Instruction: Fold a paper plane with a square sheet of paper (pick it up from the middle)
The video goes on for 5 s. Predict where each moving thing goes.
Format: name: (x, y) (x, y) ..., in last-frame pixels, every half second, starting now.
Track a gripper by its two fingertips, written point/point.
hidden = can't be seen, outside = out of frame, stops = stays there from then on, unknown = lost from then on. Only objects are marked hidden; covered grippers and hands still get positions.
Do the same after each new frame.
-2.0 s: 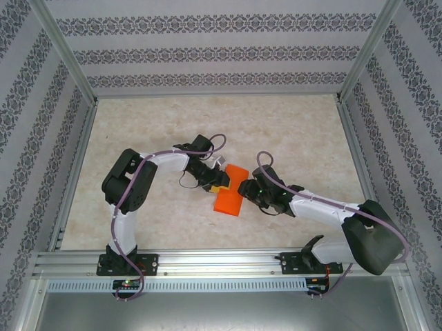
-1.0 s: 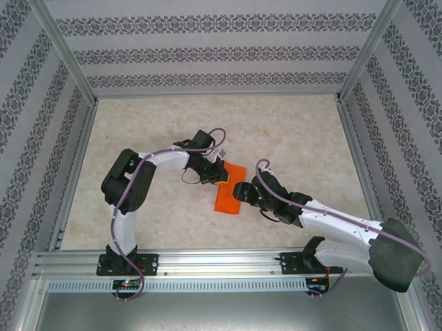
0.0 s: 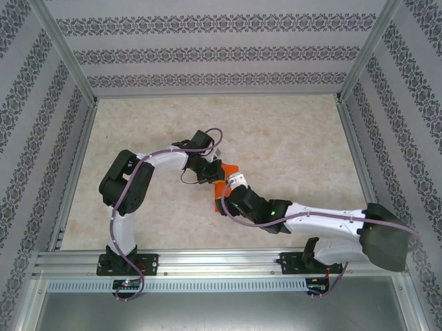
orange folded paper: (227, 188) (227, 187) (228, 186) (227, 184) (219, 168) (211, 173) (212, 181) (216, 188) (217, 191) stops
robot's left gripper: (223, 181)/(224, 181) (223, 181)/(227, 179) (224, 180)/(228, 178) (215, 177)/(222, 174) (181, 161)/(192, 157) (180, 168)/(189, 165) (181, 175)/(189, 172) (195, 184)/(198, 181) (205, 195)/(208, 194) stops
robot's right gripper: (219, 200)/(235, 192) (209, 208)/(225, 196) (217, 203)/(225, 197) (225, 196)/(225, 195) (224, 172)/(224, 172) (221, 175)/(221, 175) (219, 183)/(219, 183) (213, 194)/(213, 194) (214, 199)/(214, 199) (214, 200)/(215, 200) (217, 199)/(218, 199)

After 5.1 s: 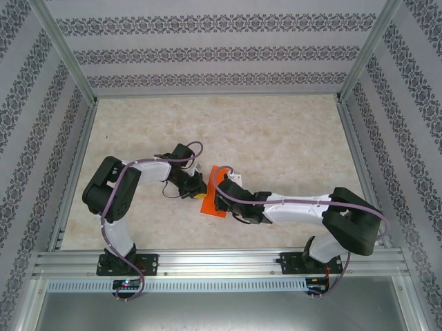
robot's left gripper: (206, 196)/(207, 195) (205, 196)/(207, 195) (205, 195)/(206, 195) (205, 195)/(206, 194) (205, 195)/(206, 194) (204, 194)/(206, 194) (201, 188)/(211, 182) (203, 192)/(214, 184) (209, 191)/(217, 186) (212, 187)/(218, 184) (214, 189)/(220, 185)
robot's right gripper: (217, 198)/(219, 198) (218, 194)/(220, 194) (220, 196)/(221, 196) (221, 195)/(222, 196) (220, 193)/(221, 194) (219, 194)/(221, 194) (217, 193)/(220, 193) (215, 195)/(218, 196) (209, 199)/(217, 198) (209, 209)/(223, 202) (199, 212)/(214, 201)

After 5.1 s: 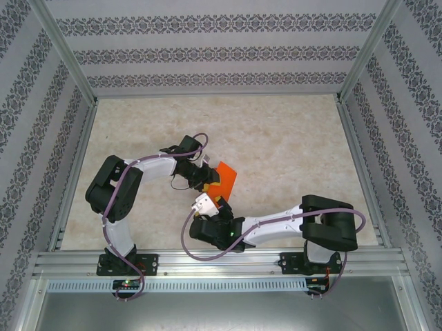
robot's left gripper: (214, 189)/(220, 185) (214, 188)/(220, 184) (213, 188)/(219, 184) (201, 181)/(211, 177) (199, 189)/(203, 187) (201, 195)/(204, 194) (207, 201)/(210, 200) stops
robot's right gripper: (201, 211)/(216, 200) (206, 206)/(214, 202) (214, 200)/(214, 200) (214, 202)/(214, 202) (215, 202)/(215, 202) (220, 198)/(220, 198) stops

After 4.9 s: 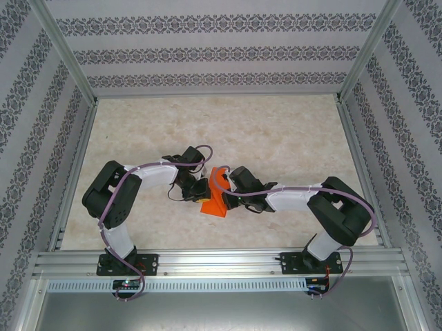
robot's left gripper: (207, 201)/(209, 200) (206, 201)/(209, 201) (206, 201)/(209, 200) (208, 188)/(211, 187) (215, 189)/(218, 187) (213, 193)/(216, 191) stops
robot's right gripper: (224, 198)/(224, 198) (224, 198)/(224, 198) (223, 197)/(223, 197) (223, 197)/(223, 196) (222, 196)/(222, 196) (222, 196)/(222, 196) (222, 189)/(229, 188) (215, 206)/(216, 206) (213, 205)/(214, 205) (215, 208)/(216, 209) (218, 211)/(219, 211)

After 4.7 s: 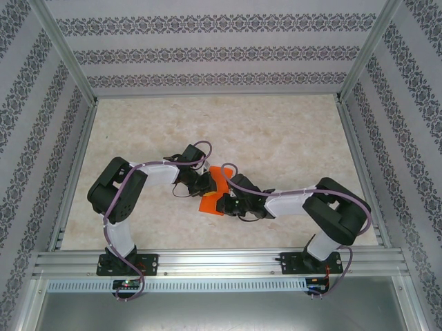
robot's left gripper: (213, 193)/(216, 192) (213, 193)/(216, 192) (213, 193)/(216, 192) (213, 193)/(216, 192) (214, 193)/(217, 191) (215, 195)/(219, 193) (213, 194)/(215, 192) (206, 185)/(209, 183) (204, 176)/(208, 174) (215, 192)/(218, 190) (214, 193)/(217, 191)

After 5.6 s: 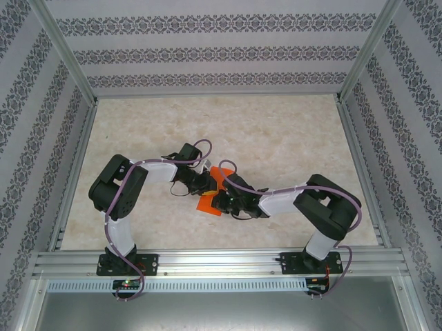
robot's left gripper: (214, 192)/(217, 191) (214, 192)/(216, 191) (214, 192)/(216, 191) (214, 192)/(216, 191) (214, 192)/(216, 191) (214, 192)/(216, 191) (214, 186)/(216, 184) (213, 199)/(215, 198) (210, 194)/(212, 193) (205, 185)/(207, 183) (209, 183)/(212, 181)
robot's right gripper: (212, 205)/(212, 205) (217, 210)/(218, 210) (215, 210)/(215, 210) (217, 213)/(218, 213) (222, 212)/(222, 212) (213, 210)/(213, 210) stops

